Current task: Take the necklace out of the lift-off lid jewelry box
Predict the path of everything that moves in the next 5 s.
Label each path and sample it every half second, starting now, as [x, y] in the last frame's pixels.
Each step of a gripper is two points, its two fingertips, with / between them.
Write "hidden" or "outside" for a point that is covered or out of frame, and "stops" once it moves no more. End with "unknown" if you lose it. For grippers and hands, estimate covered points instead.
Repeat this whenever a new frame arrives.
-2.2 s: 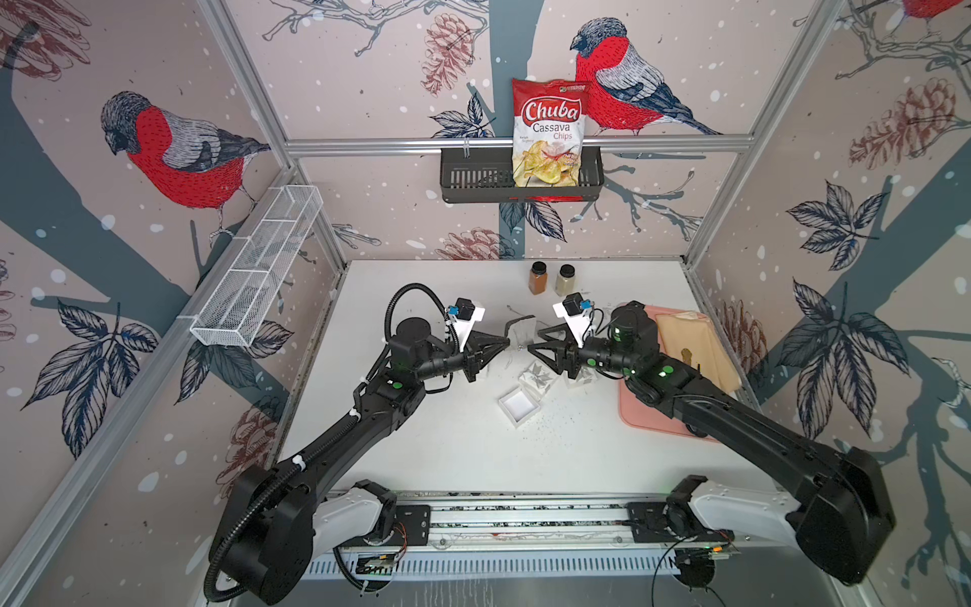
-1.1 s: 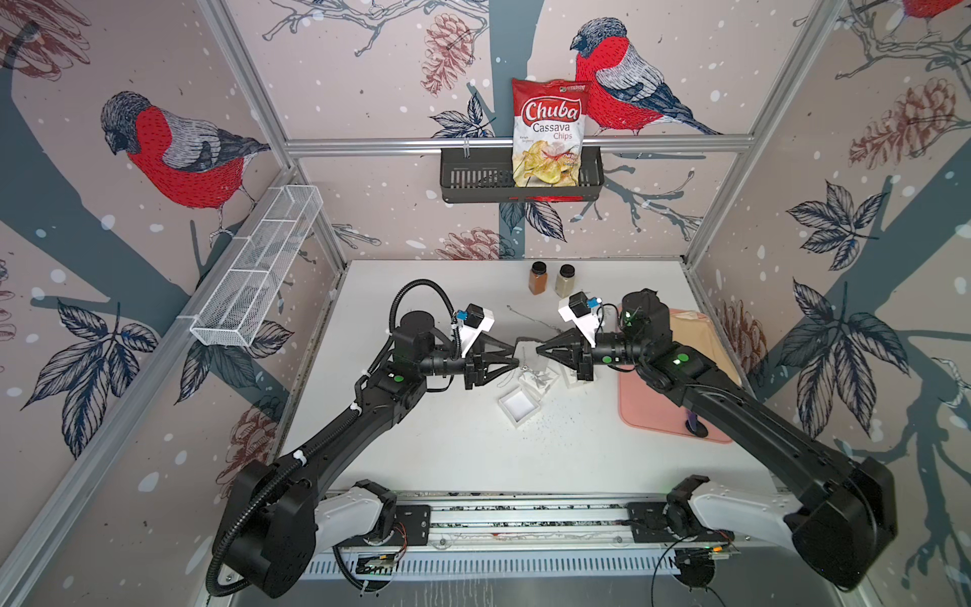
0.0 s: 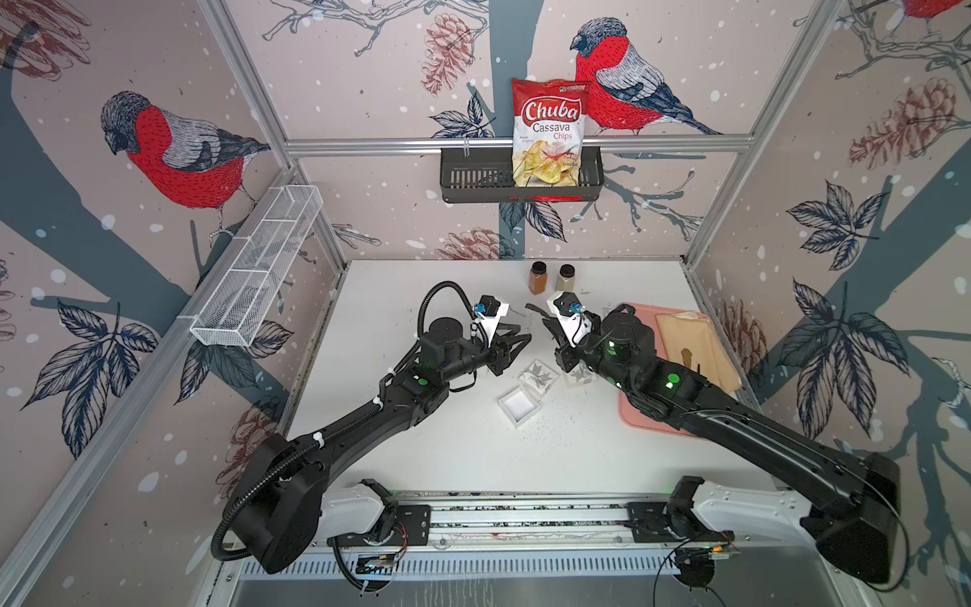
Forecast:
thin silver necklace: hidden hidden hidden hidden [516, 320] [505, 318] [501, 318] [500, 317] [497, 315] [487, 308] hidden
gray foam insert: [537, 311] [538, 314] [542, 318] [546, 322] [552, 329] [560, 335] stops
robot's left gripper: [520, 328]/[531, 337] [527, 325]/[536, 334] [533, 328]/[534, 328] [519, 323]/[520, 324] [500, 288]/[501, 289] [508, 278]/[509, 279] [489, 281]/[490, 281] [492, 293]/[493, 294] [482, 282]/[483, 282] [484, 277]/[485, 277] [525, 318]/[526, 318]
robot's right gripper: [544, 320]/[545, 320] [543, 322]/[544, 321] [546, 324]/[546, 323] [552, 326]/[552, 325] [558, 342]/[559, 342] [565, 345]/[565, 344] stops

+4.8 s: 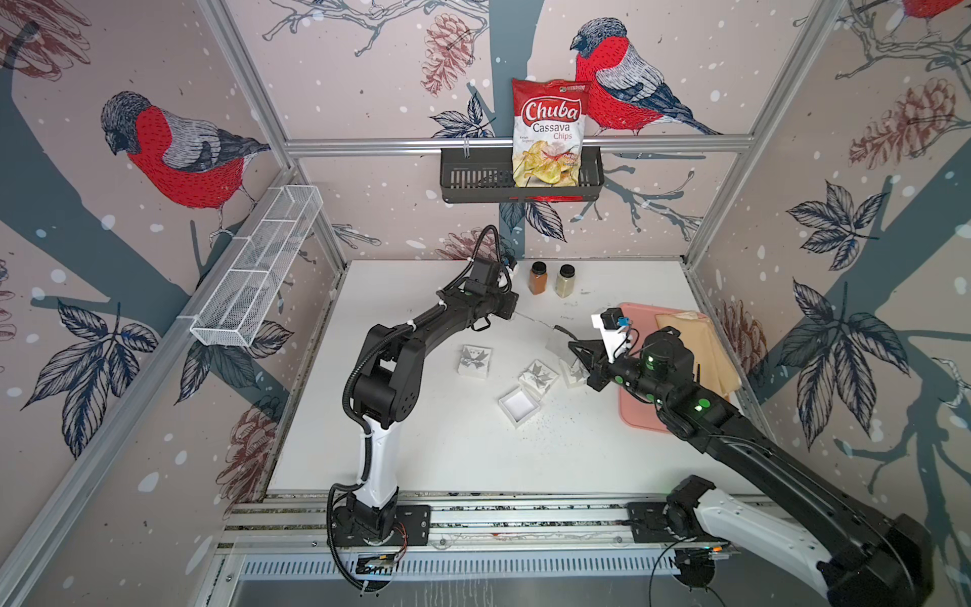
gray foam insert: [564, 334] [566, 334] [567, 335] [548, 366] [534, 386] [529, 390] [525, 393] [523, 396] stops
robot's left gripper: [512, 299]/[513, 300] [535, 330]/[536, 331] [542, 339]/[549, 342] [528, 318]/[542, 324] [482, 332]/[503, 338] [478, 378]/[495, 383] [489, 398]/[502, 405] [495, 418]/[502, 422] [503, 410]/[509, 413] stops
robot's right gripper: [570, 343]/[570, 343] [572, 345]/[572, 344] [572, 345]/[573, 345] [567, 355]/[568, 355] [540, 387]/[541, 387] [535, 385]/[536, 385] [534, 394]/[535, 394] [530, 395]/[531, 395] stops

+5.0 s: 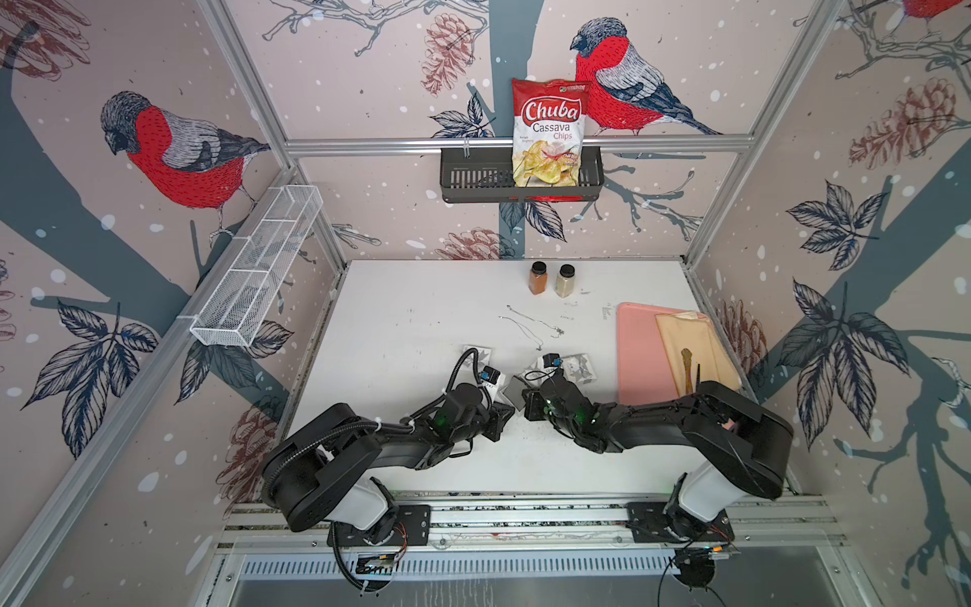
robot's left gripper: [509, 408]/[514, 411] [490, 387]/[499, 390] [471, 369]/[485, 372] [466, 362]/[481, 366] [463, 360]/[478, 364] [455, 356]/[481, 362] [445, 352]/[473, 357] [431, 352]/[460, 355] stops

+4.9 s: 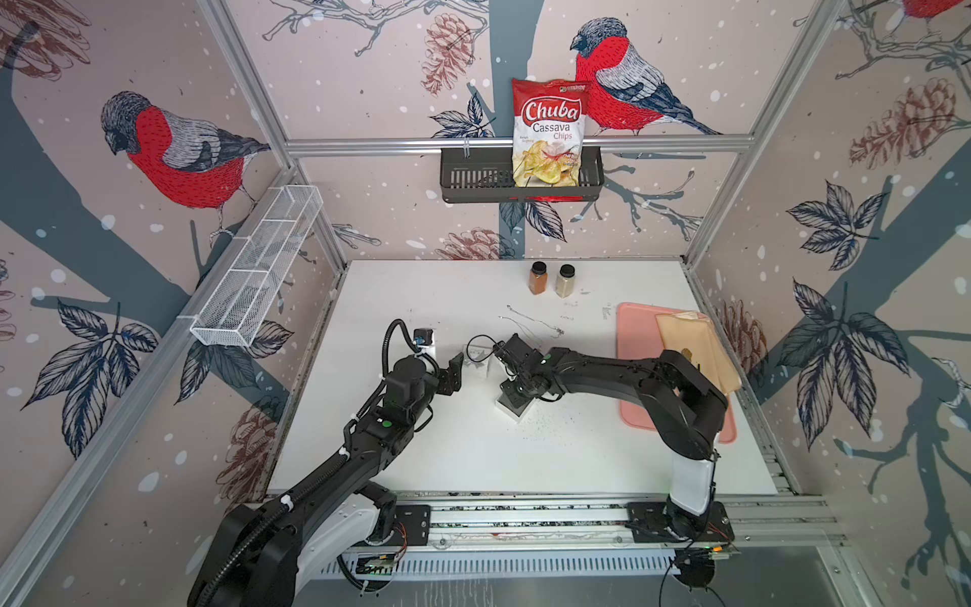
white box lid with silver bow: hidden [539, 378] [539, 378] [539, 378] [541, 376] [529, 384] [516, 396] stops
robot's right gripper: [512, 392]/[513, 391] [510, 380]/[530, 365] [527, 374]/[552, 356] [529, 376]/[551, 360] [533, 378]/[551, 365] [523, 376]/[540, 362] [506, 401]/[521, 382] stops

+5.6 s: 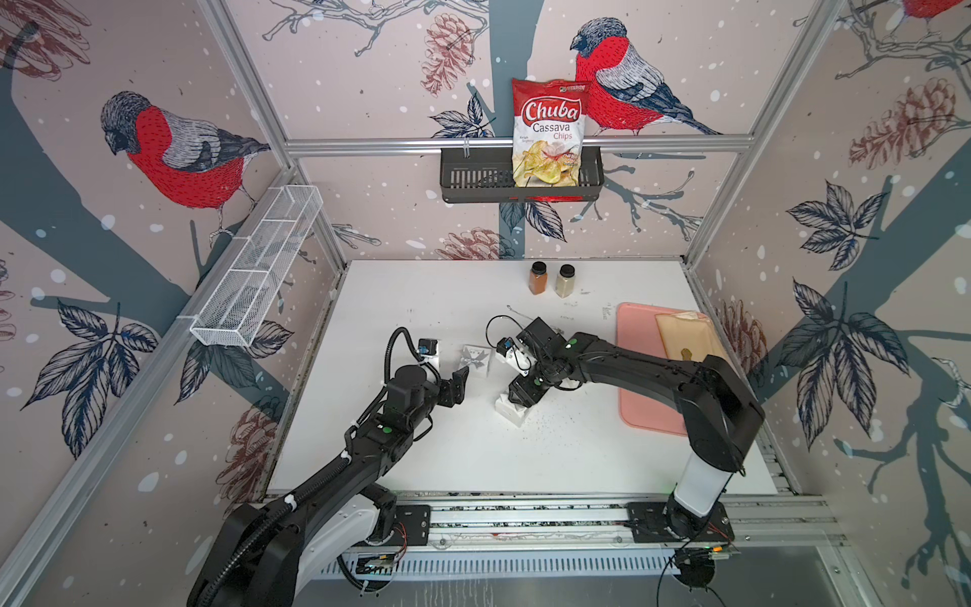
robot's left gripper: [439, 364]/[467, 369] [440, 365]/[467, 370] [464, 391]/[481, 398] [493, 428]/[494, 429] [503, 422]/[504, 423] [505, 422]/[506, 422] [506, 422]/[506, 423] [504, 421]/[505, 421] [503, 419]/[504, 419] [500, 416]/[501, 417] [487, 398]/[492, 400]

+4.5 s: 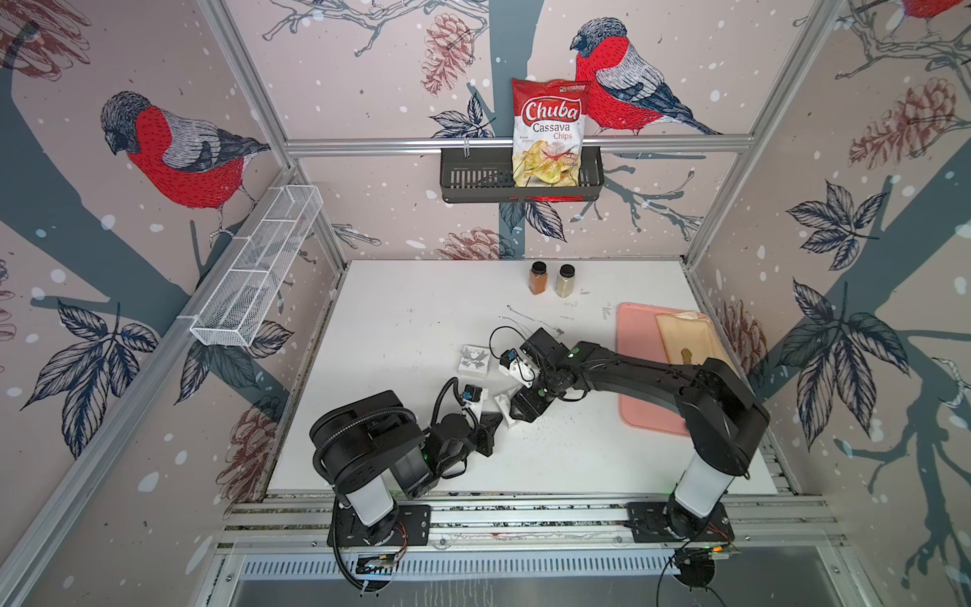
white jewelry box base: [514, 408] [513, 408] [513, 408] [513, 408] [514, 408] [515, 409] [521, 406] [538, 394] [550, 386] stops
white box lid with silver bow: [514, 405] [513, 405] [513, 405] [513, 405] [514, 405] [515, 406] [521, 403] [538, 391] [550, 383] stops
robot's left gripper: [500, 416]/[501, 417] [487, 398]/[492, 400] [456, 382]/[465, 383] [452, 375]/[464, 377] [443, 365]/[455, 366] [436, 364]/[448, 365] [434, 365]/[447, 366] [432, 363]/[451, 365] [431, 364]/[450, 365] [430, 361]/[452, 363] [452, 354]/[473, 355]
robot's right gripper: [512, 416]/[527, 399] [509, 405]/[525, 389] [506, 408]/[522, 392] [508, 404]/[525, 387] [504, 410]/[519, 395] [502, 412]/[523, 391] [501, 420]/[523, 396] [528, 398]/[551, 384] [541, 385]/[567, 374] [531, 367]/[558, 355] [513, 360]/[536, 350]

